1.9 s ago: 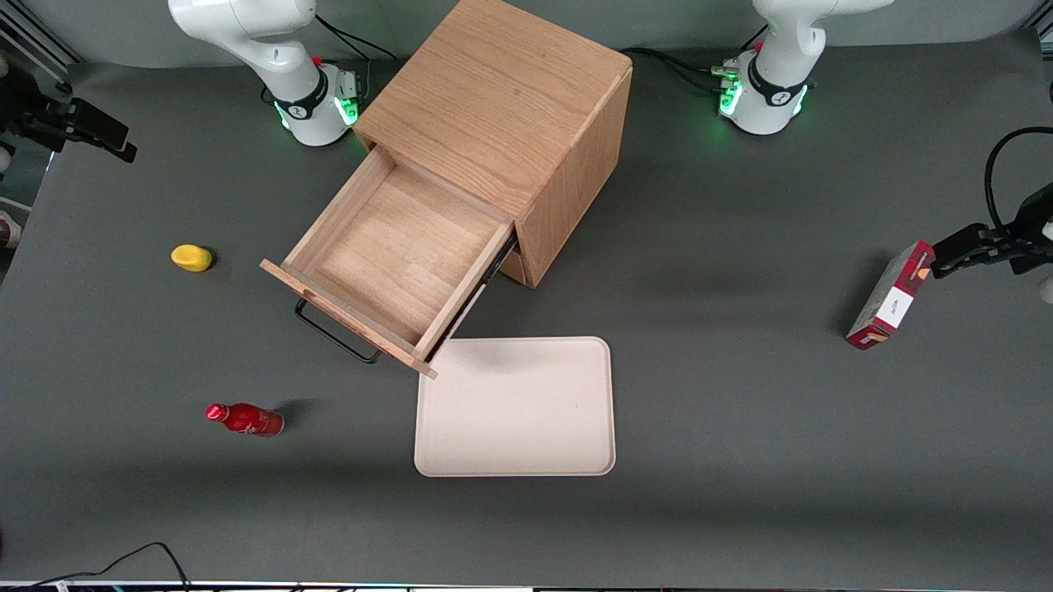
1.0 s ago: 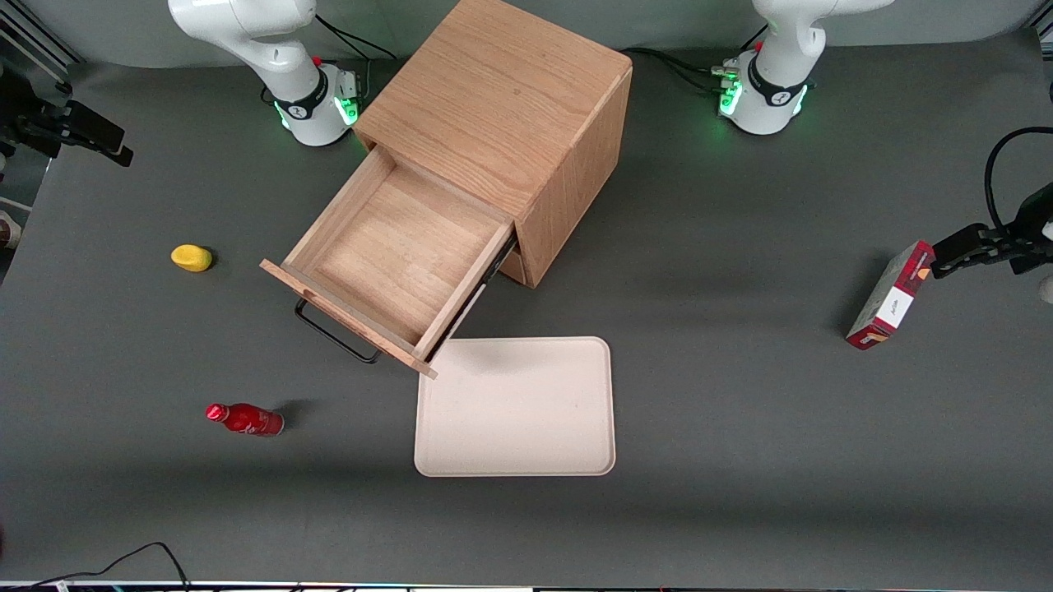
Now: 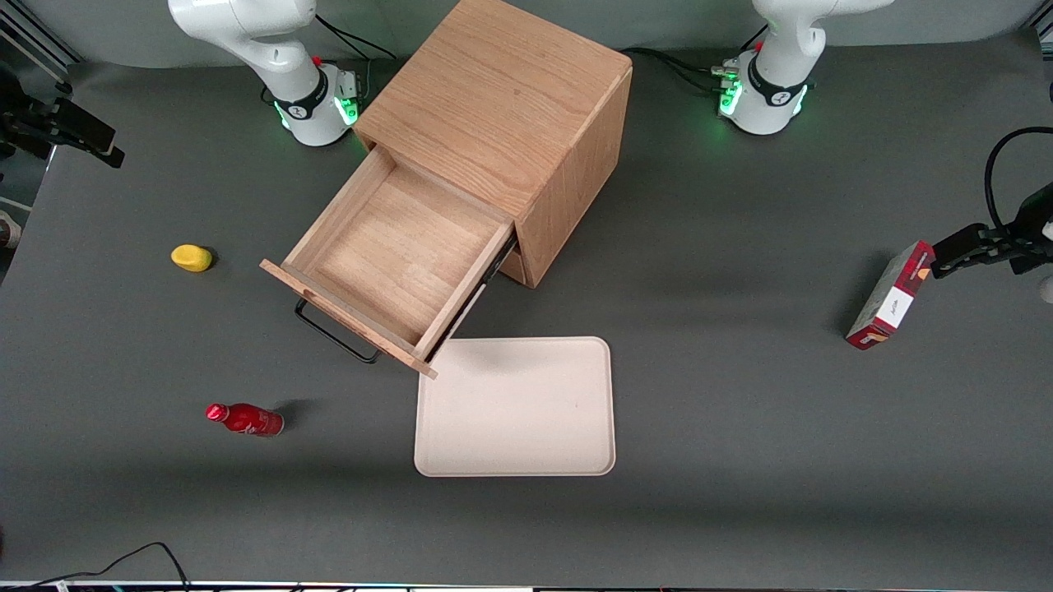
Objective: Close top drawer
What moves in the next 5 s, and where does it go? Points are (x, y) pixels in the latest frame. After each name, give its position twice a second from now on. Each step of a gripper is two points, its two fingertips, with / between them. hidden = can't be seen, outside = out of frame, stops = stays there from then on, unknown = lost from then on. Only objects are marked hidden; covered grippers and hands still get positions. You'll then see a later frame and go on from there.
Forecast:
gripper: (52, 154)/(119, 162) (54, 153)/(123, 160) (81, 187)/(153, 189) (148, 249)/(220, 240) (192, 262)/(260, 248) (209, 295)/(263, 247) (239, 338)/(279, 283) (275, 366)/(307, 316) (295, 372)/(324, 326) (302, 372)/(329, 328) (310, 370)/(337, 328)

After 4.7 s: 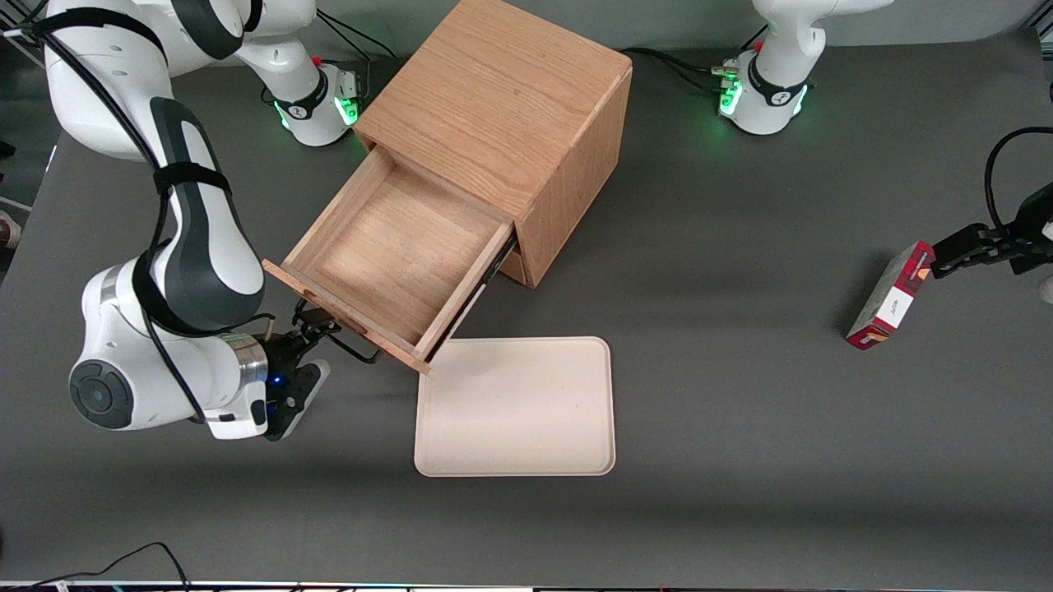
wooden top drawer: (400, 255) (404, 250) (407, 244) (411, 239) (424, 222) (437, 205) (451, 187) (464, 170) (479, 151) (486, 143) (487, 141)
gripper: (308, 371)/(335, 328) (310, 368)/(337, 328) (315, 364)/(342, 326) (328, 348)/(356, 313) (338, 326)/(366, 291) (349, 305)/(377, 272) (365, 285)/(395, 252) (377, 264)/(407, 232) (394, 240)/(426, 209) (400, 228)/(434, 199) (383, 228)/(419, 192)

